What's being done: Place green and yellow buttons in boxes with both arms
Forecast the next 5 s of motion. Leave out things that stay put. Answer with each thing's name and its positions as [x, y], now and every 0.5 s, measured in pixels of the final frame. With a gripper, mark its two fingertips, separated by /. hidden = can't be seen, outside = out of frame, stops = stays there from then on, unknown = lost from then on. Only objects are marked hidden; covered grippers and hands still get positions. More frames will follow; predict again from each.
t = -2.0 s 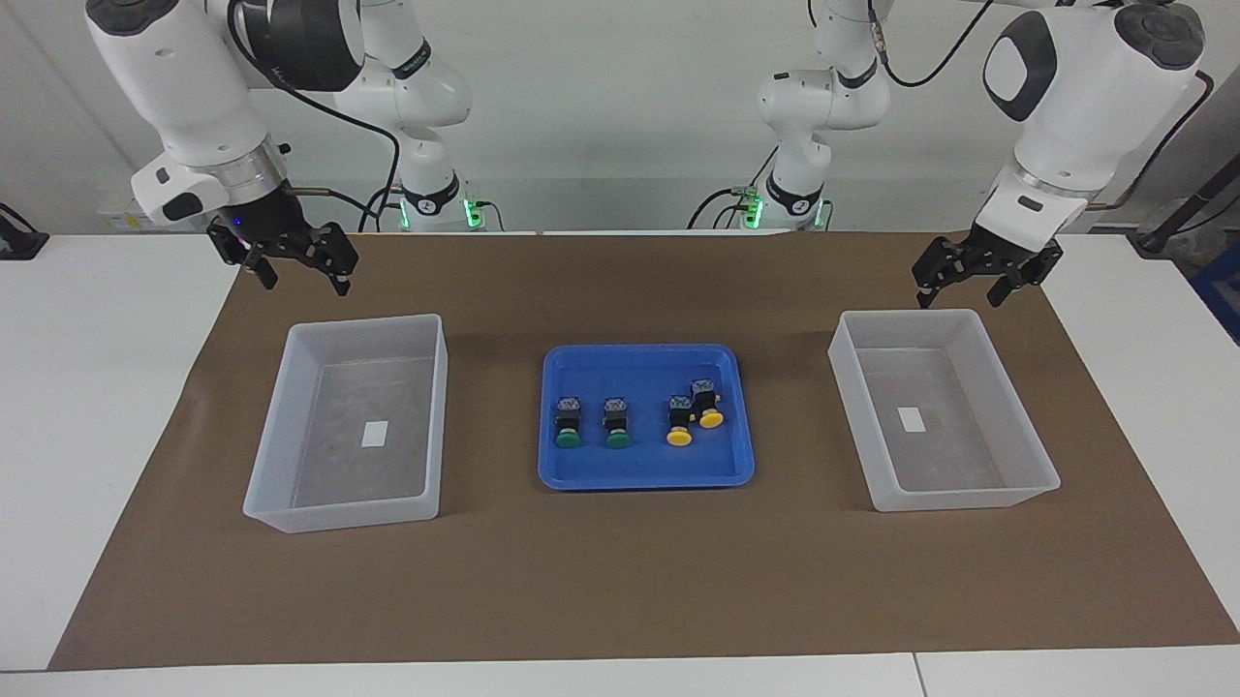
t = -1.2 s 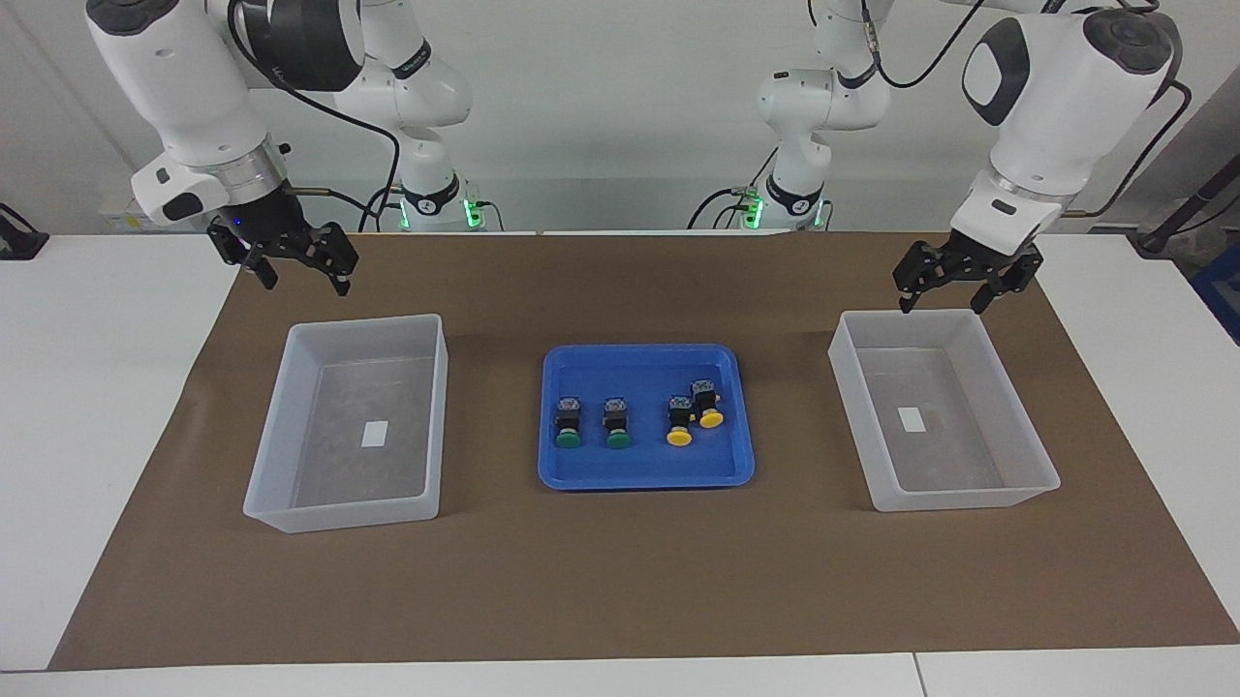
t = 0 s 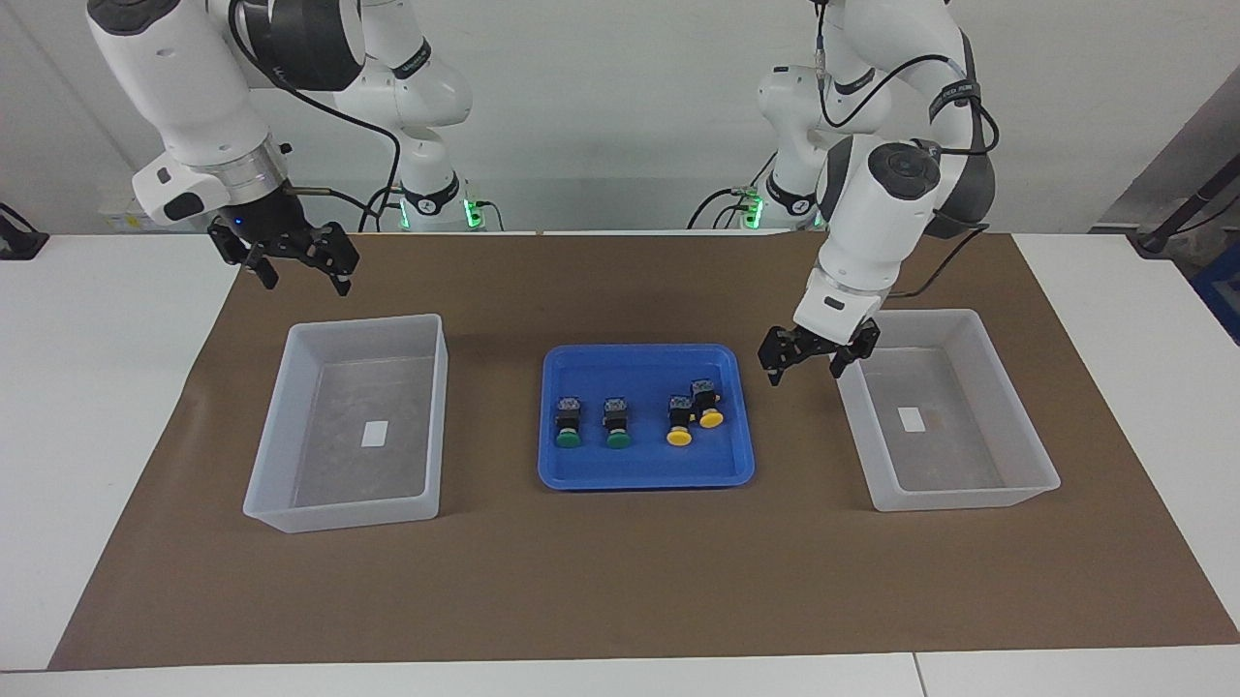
yellow push button: [707, 403] [707, 403] [707, 403] [707, 403] [707, 403] [707, 406] [734, 411] [839, 412] [942, 410] [968, 424] [966, 436]
robot's left gripper: [776, 382]/[832, 375] [717, 404]/[768, 391] [696, 430]/[743, 417] [687, 424]/[730, 413] [693, 423]/[716, 417] [697, 422]/[714, 418] [720, 429]/[737, 424] [837, 427]/[855, 421] [945, 422]/[964, 419] [961, 438]/[979, 437] [962, 445]/[984, 444]
robot's right gripper: [275, 284]/[342, 291] [281, 282]/[351, 288] [281, 282]/[351, 288] [281, 283]/[349, 288] [281, 284]/[349, 289] [281, 284]/[349, 289] [281, 283]/[349, 289] [281, 290]/[350, 295] [346, 315]/[417, 312] [448, 373]/[512, 366] [514, 413]/[573, 405]

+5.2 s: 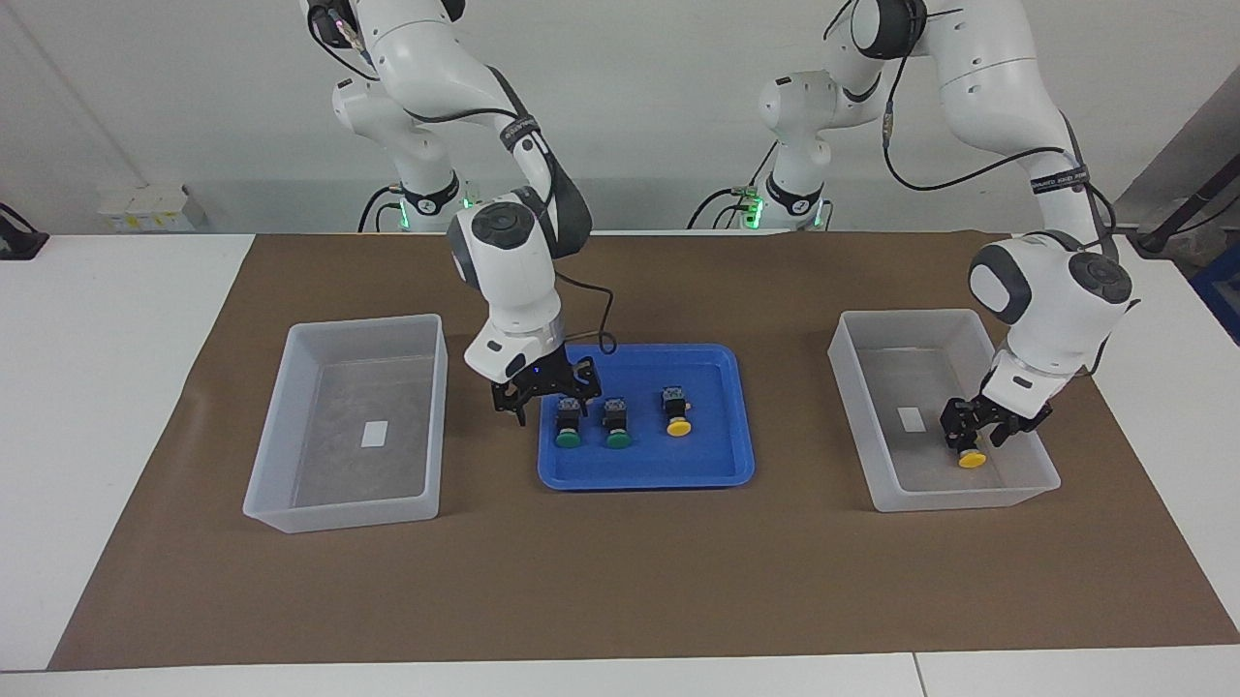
yellow push button: [676, 410] [676, 410] [676, 410] [676, 410] [676, 410] [676, 410] [676, 410] [675, 411] [696, 416] [798, 418] [920, 420]
green push button: [568, 422] [568, 422] [570, 422] [573, 424] [496, 413] [420, 417] [356, 425] [357, 446] stops
robot's left gripper: [954, 445]/[996, 443] [963, 430]/[1005, 431] [837, 425]/[877, 421] [732, 426]/[769, 422] [686, 428]/[721, 425] [660, 422]/[692, 419] [664, 424]/[691, 421] [665, 423]/[682, 421] [682, 430]/[699, 426] [799, 429]/[816, 423] [918, 429]/[936, 425]
robot's right gripper: [525, 422]/[582, 415] [544, 438]/[597, 430] [554, 439]/[594, 433] [564, 439]/[582, 436] [492, 428]/[512, 427] [384, 425]/[405, 424] [347, 438]/[368, 437] [345, 461]/[371, 460] [307, 444]/[369, 444] [290, 365]/[357, 366] [277, 325]/[348, 326]

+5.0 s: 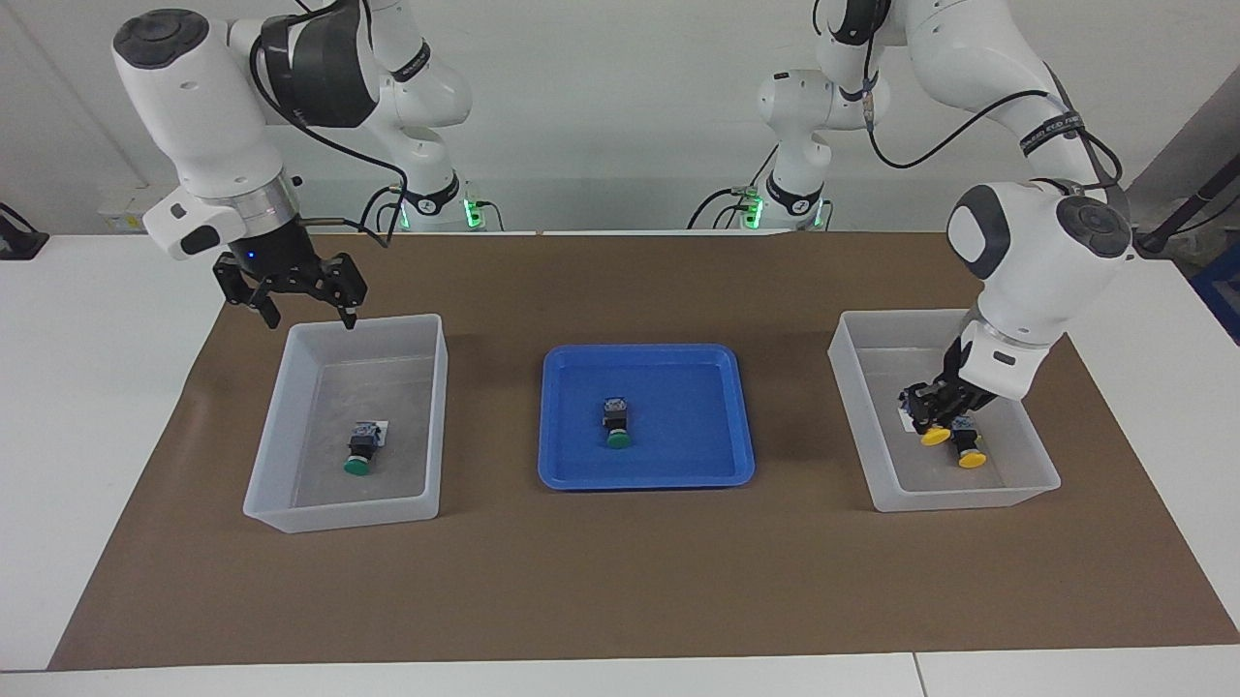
yellow push button: [926, 420] [930, 433] [926, 439] [920, 455] stops
green push button: [616, 422] [616, 422] [616, 422] [616, 422] [616, 422] [607, 422] [543, 419] [406, 417] [336, 421] [325, 429] [333, 443]
robot's left gripper: [920, 429]/[939, 425] [926, 442]/[944, 439] [922, 450]/[941, 447] [929, 443]/[960, 439] [936, 403]/[969, 401] [946, 345]/[982, 344] [949, 303]/[990, 302] [929, 300]/[967, 301] [911, 312]/[947, 314] [899, 324]/[933, 325] [897, 325]/[955, 324]
robot's right gripper: [277, 324]/[348, 325] [340, 339]/[411, 337] [477, 386]/[541, 379] [548, 424]/[606, 416] [588, 436]/[641, 430] [600, 439]/[626, 436] [531, 434]/[552, 435] [388, 423]/[411, 422] [316, 432]/[337, 431] [315, 442]/[336, 441] [308, 449]/[349, 446]

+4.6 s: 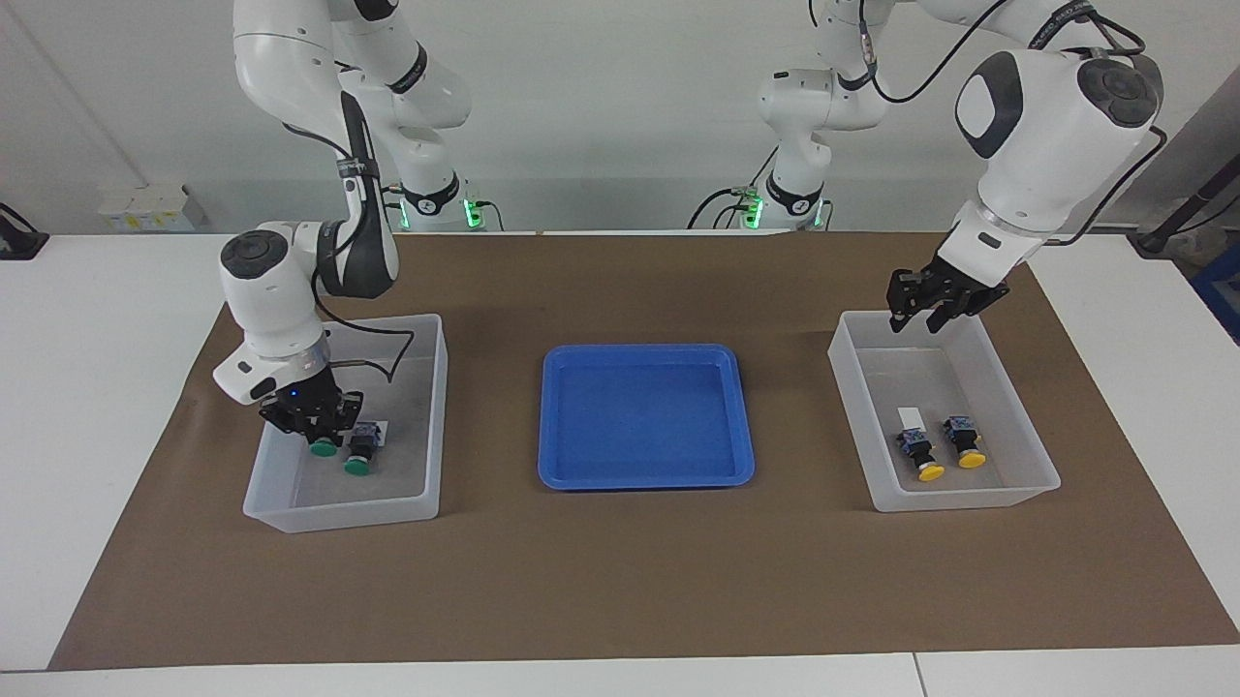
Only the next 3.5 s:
robot's left gripper: [898, 327]/[932, 327] [898, 324]/[959, 323] [923, 319]/[988, 319] [953, 306]/[1018, 309] stops
robot's right gripper: [315, 444]/[336, 443] [303, 449]/[352, 446] [294, 401]/[359, 398] [315, 342]/[382, 339] [275, 303]/[348, 303] [268, 295]/[342, 296] [294, 284]/[368, 283] [301, 273]/[374, 273]

